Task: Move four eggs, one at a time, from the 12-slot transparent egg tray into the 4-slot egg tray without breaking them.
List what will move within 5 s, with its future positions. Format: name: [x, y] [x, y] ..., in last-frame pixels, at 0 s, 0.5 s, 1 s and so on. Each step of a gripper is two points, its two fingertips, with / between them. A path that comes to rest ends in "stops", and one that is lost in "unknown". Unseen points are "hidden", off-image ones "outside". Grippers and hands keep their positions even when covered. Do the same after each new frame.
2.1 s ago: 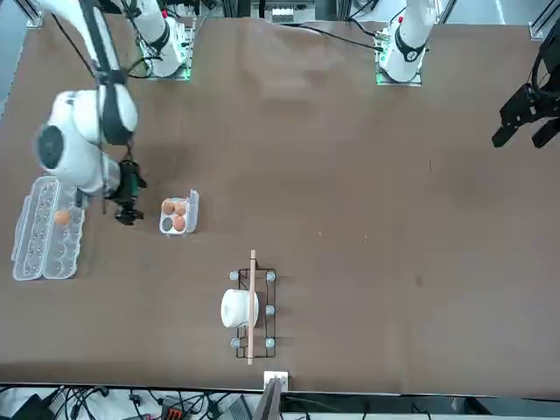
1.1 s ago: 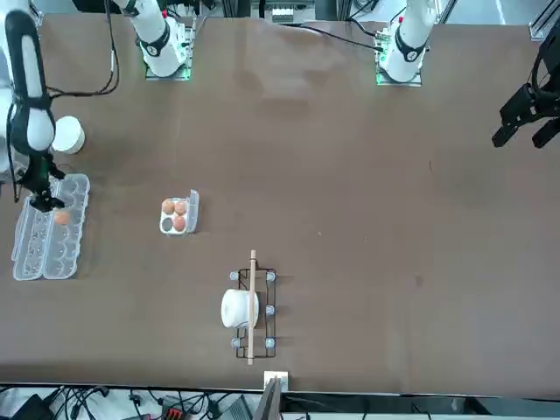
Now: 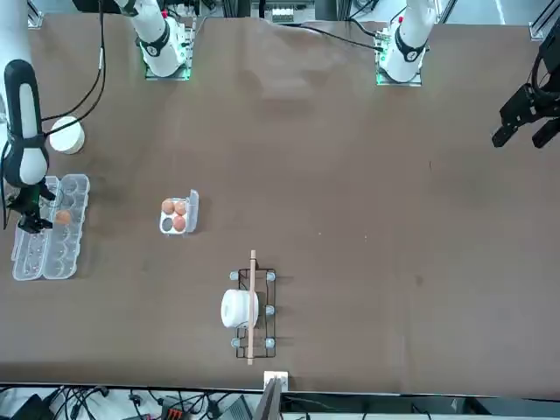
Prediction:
brown egg: [62, 218] [62, 218] [62, 218] [62, 218] [62, 218] [62, 218] [62, 218] [62, 218] [59, 219] [47, 224] [71, 224]
left gripper: [52, 226]/[54, 198] [54, 226]/[57, 199] [56, 229]/[60, 201] [59, 231]/[62, 203] [61, 230]/[64, 203] [62, 231]/[66, 205] [63, 230]/[66, 206] [63, 228]/[66, 207] [60, 229]/[63, 209] [46, 235]/[50, 214] [71, 234]/[73, 213]

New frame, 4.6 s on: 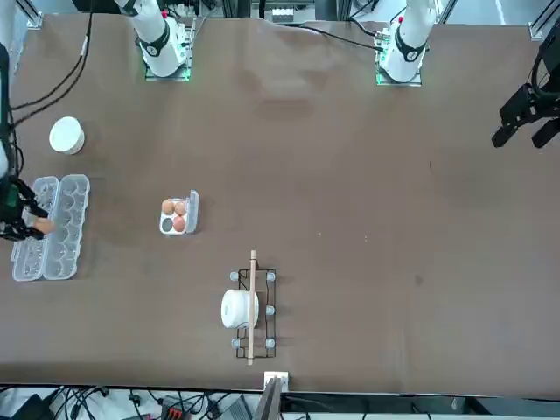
brown egg: [44, 226] [80, 223] [116, 220] [149, 221] [166, 223] stops
left gripper: [43, 236]/[47, 215] [81, 234]/[82, 212] [118, 231]/[117, 210] [150, 232]/[149, 211] [165, 234]/[166, 215] [167, 234]/[169, 215] [167, 234]/[168, 215] [167, 236]/[168, 213] [158, 237]/[161, 211] [125, 222]/[121, 200] [101, 199]/[93, 202]

